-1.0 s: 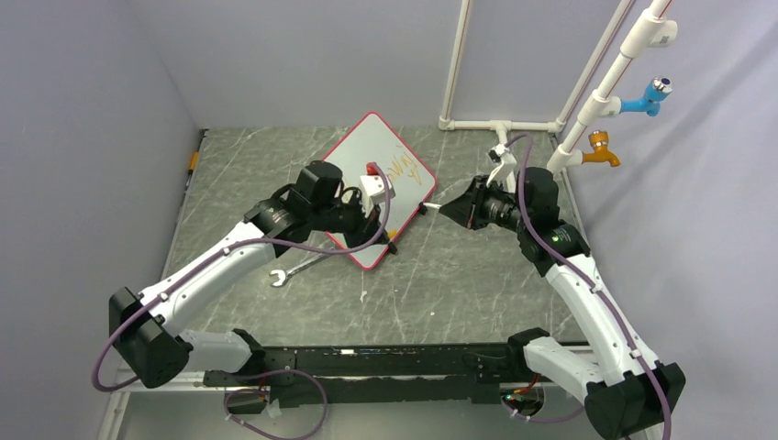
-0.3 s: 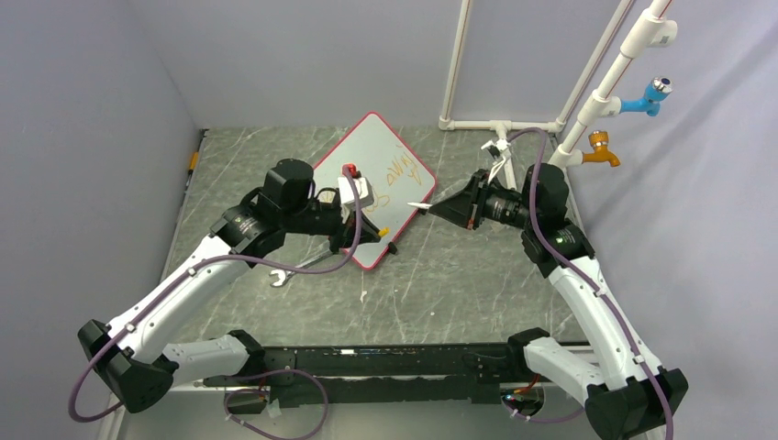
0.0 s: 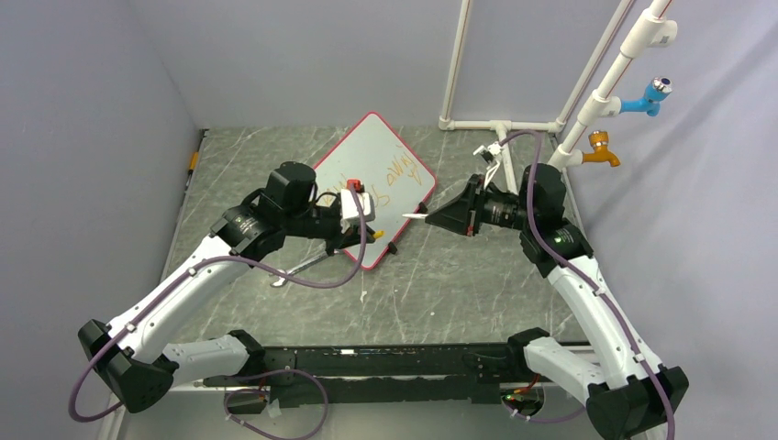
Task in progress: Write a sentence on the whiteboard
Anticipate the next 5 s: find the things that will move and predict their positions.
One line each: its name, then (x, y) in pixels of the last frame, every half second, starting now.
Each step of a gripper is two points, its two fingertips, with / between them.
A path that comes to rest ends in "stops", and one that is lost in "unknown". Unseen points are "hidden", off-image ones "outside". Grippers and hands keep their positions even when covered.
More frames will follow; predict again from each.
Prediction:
white marker pen: (428, 218) (409, 238) (406, 238) (403, 238) (400, 237) (396, 238) (394, 239) (393, 241) (391, 243) hidden hidden
robot's left gripper: (375, 238)/(375, 238) (369, 239)/(369, 239) (368, 237)/(368, 237) (368, 238)/(368, 238) (368, 240)/(368, 240) (368, 243)/(368, 243) (367, 244)/(367, 244) (367, 244)/(367, 244) (369, 249)/(369, 249) (365, 248)/(365, 248) (359, 248)/(359, 248)
robot's right gripper: (426, 218)/(427, 216) (407, 239)/(408, 237) (404, 238)/(405, 237) (402, 239)/(403, 237) (401, 236)/(402, 235) (399, 237)/(400, 235) (397, 237)/(398, 235) (394, 239)/(395, 237) (385, 244)/(386, 242) (379, 243)/(380, 242) (370, 241)/(372, 241)

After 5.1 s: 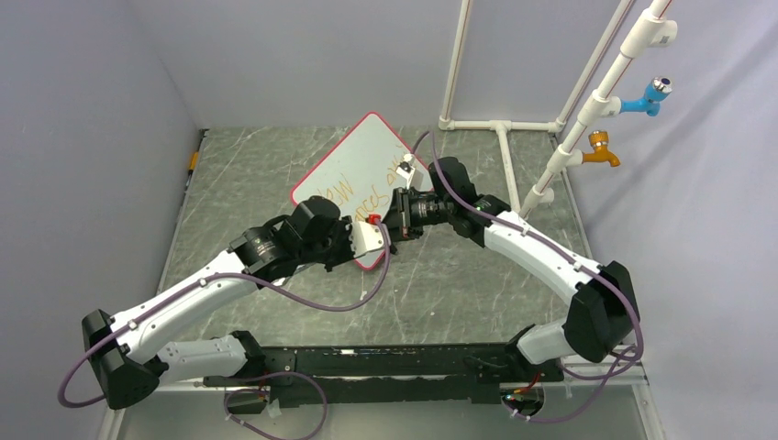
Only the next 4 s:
white marker pen: hidden hidden hidden hidden (451, 249) (441, 256) (433, 272) stops
orange marker cap: hidden hidden hidden hidden (432, 248) (421, 250) (417, 258) stops
robot's left gripper: (358, 247)/(358, 247) (367, 235)/(369, 242) (346, 198)/(365, 234) (290, 177)/(324, 196) (247, 181)/(287, 187) stops
robot's right gripper: (369, 240)/(370, 240) (378, 233)/(380, 232) (414, 224)/(417, 224) (438, 233)/(441, 233) (435, 247)/(438, 248) (429, 246)/(432, 246) (436, 257)/(443, 258) (434, 249)/(464, 252) (442, 221)/(474, 220)

